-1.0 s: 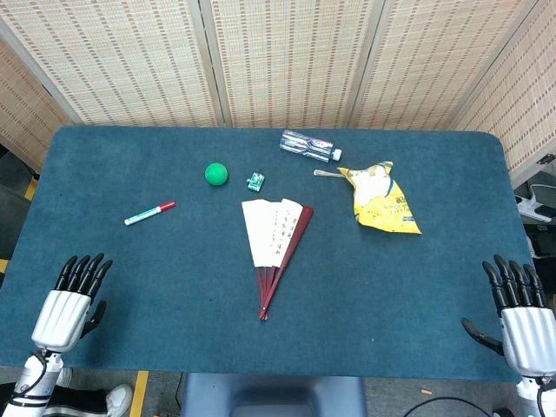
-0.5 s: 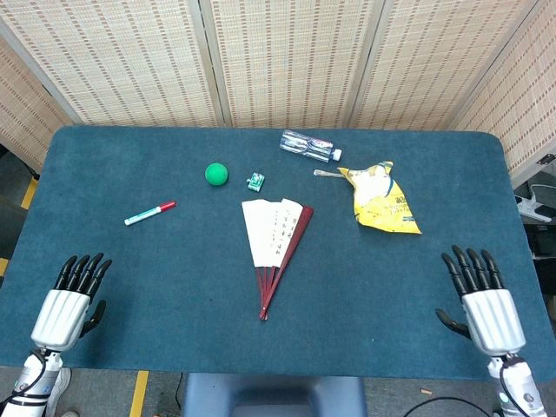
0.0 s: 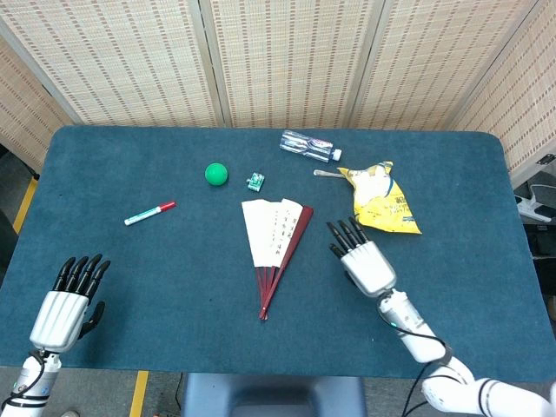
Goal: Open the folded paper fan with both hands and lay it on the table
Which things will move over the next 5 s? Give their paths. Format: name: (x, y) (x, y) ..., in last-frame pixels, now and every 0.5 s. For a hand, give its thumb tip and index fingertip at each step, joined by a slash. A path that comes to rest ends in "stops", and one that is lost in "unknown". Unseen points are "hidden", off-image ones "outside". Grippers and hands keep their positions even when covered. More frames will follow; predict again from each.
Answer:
white paper folding fan with red ribs: (275, 243) (275, 243) (275, 243) (274, 239) (277, 237) (275, 235) (261, 236) (236, 240) (223, 241) (218, 244) (216, 241)
left robot hand: (102, 302)/(109, 262) (100, 301)/(108, 260) (98, 297)/(105, 256) (97, 298)/(104, 258) (99, 299)/(105, 259) (119, 296)/(125, 254) (171, 284)/(176, 238) (177, 280)/(195, 222) (176, 272)/(204, 222) (175, 265)/(200, 239) (176, 262)/(191, 241)
right robot hand: (344, 269)/(330, 246) (294, 254)/(288, 242) (284, 256)/(278, 245) (277, 254)/(271, 242) (275, 251)/(269, 239) (270, 246)/(264, 233) (260, 239)/(255, 225) (236, 242)/(230, 225) (226, 244)/(219, 226) stops

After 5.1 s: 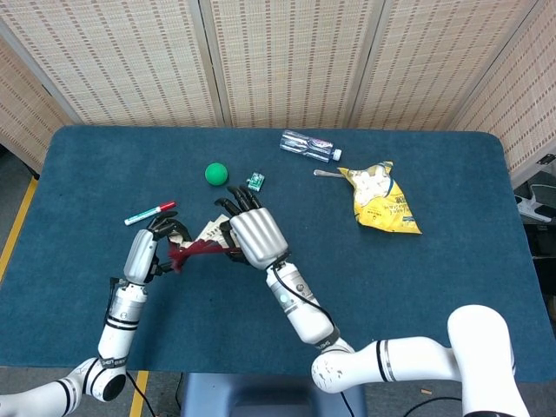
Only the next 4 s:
white paper folding fan with red ribs: (215, 240) (236, 227) (234, 221) (225, 223) (228, 233) (243, 268) (274, 279) (281, 280) (281, 281)
left robot hand: (176, 262)/(189, 241) (168, 249)/(173, 230) (156, 236)/(160, 223) (145, 228)/(148, 217) (143, 240)/(149, 221) (152, 261)/(162, 225) (148, 267)/(158, 236) (142, 273)/(150, 239) (143, 278)/(151, 242)
right robot hand: (228, 247)/(221, 225) (254, 239)/(248, 214) (278, 237)/(272, 215) (298, 241)/(291, 221) (311, 255)/(304, 235) (327, 288)/(319, 270) (344, 308)/(328, 258) (368, 310)/(348, 269) (392, 326)/(370, 279)

